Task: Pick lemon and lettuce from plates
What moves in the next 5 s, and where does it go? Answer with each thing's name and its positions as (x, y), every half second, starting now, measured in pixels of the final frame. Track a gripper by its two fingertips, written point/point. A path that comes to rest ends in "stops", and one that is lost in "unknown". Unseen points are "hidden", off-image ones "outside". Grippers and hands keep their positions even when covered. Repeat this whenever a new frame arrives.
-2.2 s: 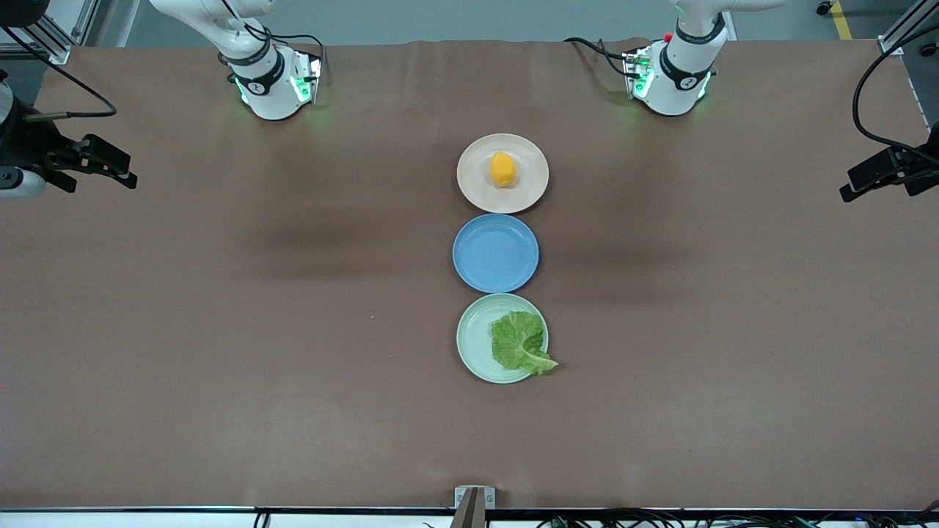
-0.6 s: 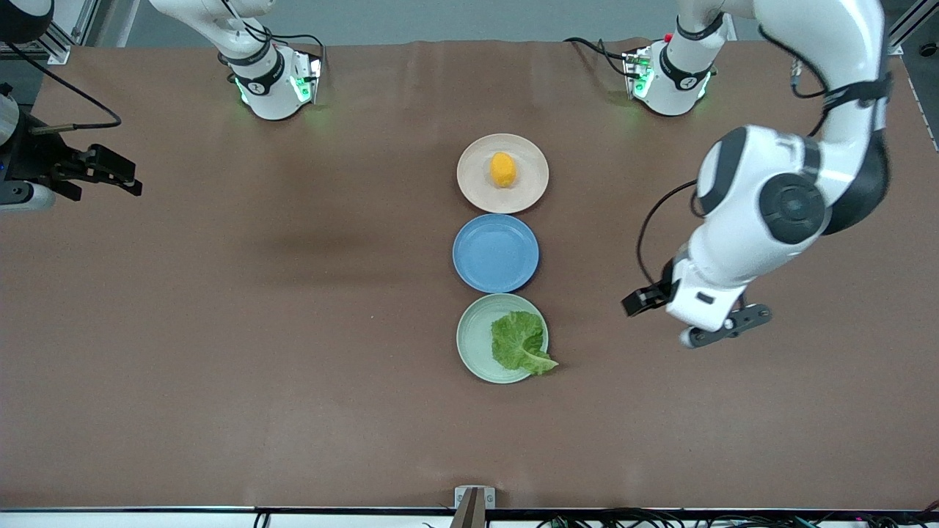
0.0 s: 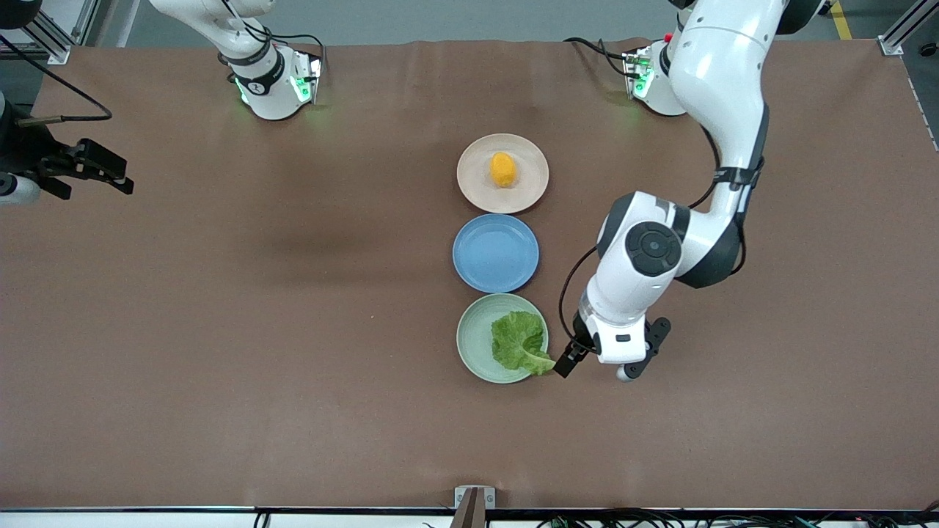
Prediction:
yellow lemon: (503, 169) (503, 169) (503, 169) (503, 169) (503, 169) (503, 169) (503, 170) (503, 171) (503, 172) (500, 174) (460, 193)
green lettuce leaf: (522, 342) (522, 342) (522, 342) (522, 342) (522, 342) (520, 342) (517, 343) (514, 345) (523, 339) (591, 290) (654, 253)
robot's left gripper: (563, 370)/(588, 337) (536, 373)/(549, 336) (533, 375)/(544, 339) (535, 374)/(545, 342) (538, 374)/(548, 345) (540, 368)/(545, 354) (542, 363)/(542, 361) (539, 367)/(540, 365) (541, 358)/(542, 356) (620, 314)/(621, 312) (683, 273)/(684, 272)
robot's right gripper: (73, 194)/(130, 190) (96, 221)/(151, 215) (239, 203)/(291, 194) (393, 162)/(441, 156) (479, 160)/(520, 154) (487, 163)/(523, 159) (483, 171)/(518, 167) (487, 176)/(522, 172) (487, 176)/(518, 173) (487, 178)/(511, 176) (448, 195)/(477, 194)

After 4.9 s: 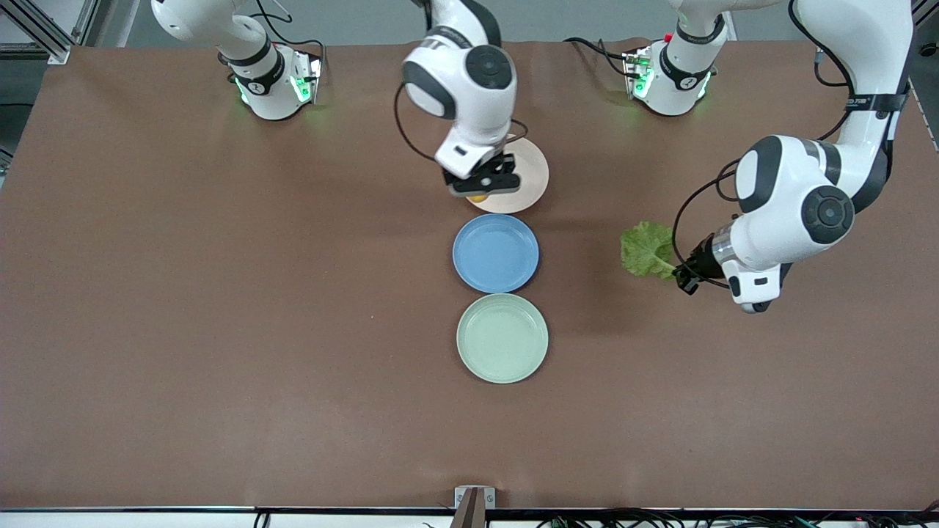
yellow lemon: (478, 185) (359, 241) (250, 288) (243, 277) (256, 270) (260, 269) stops
green lettuce leaf: (651, 252) (669, 259) (684, 266) stops
robot's left gripper: (676, 275)/(677, 274) (705, 277)/(706, 276) (701, 289)/(702, 288) (699, 300)/(713, 289) (715, 278)/(750, 259) (761, 241)/(803, 228) (826, 197)/(876, 187) (846, 196)/(901, 186) (841, 199)/(896, 190) (841, 200)/(895, 191) (827, 201)/(882, 194)
robot's right gripper: (462, 189)/(491, 186) (337, 255)/(369, 256) (237, 289)/(266, 291) (228, 275)/(254, 276) (246, 273)/(272, 270) (249, 274)/(274, 271) (247, 271)/(277, 267) (210, 277)/(252, 272) (162, 266)/(210, 263) (109, 254)/(161, 253) (103, 255)/(155, 254)

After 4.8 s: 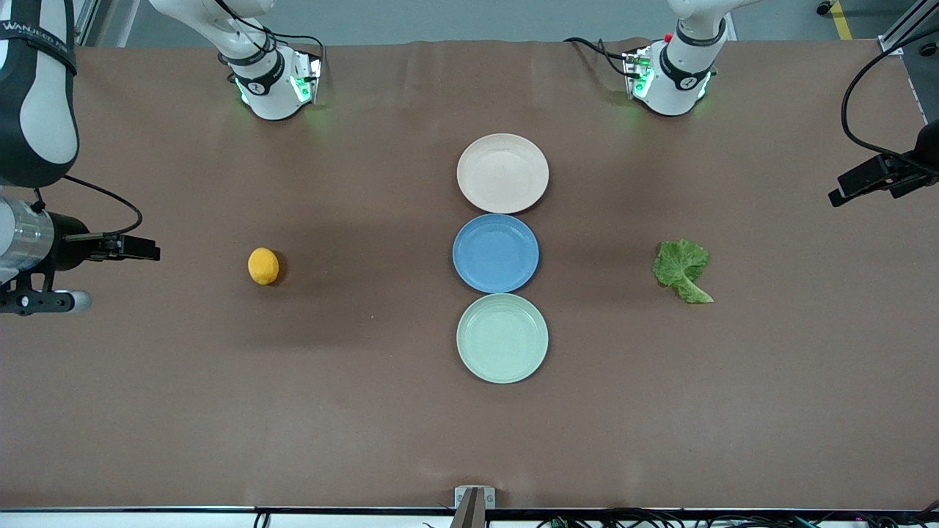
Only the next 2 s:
robot's right gripper: (104, 255)/(156, 254) (98, 249)/(150, 249) (89, 216)/(143, 216) (80, 201)/(135, 200) (86, 192)/(141, 191)

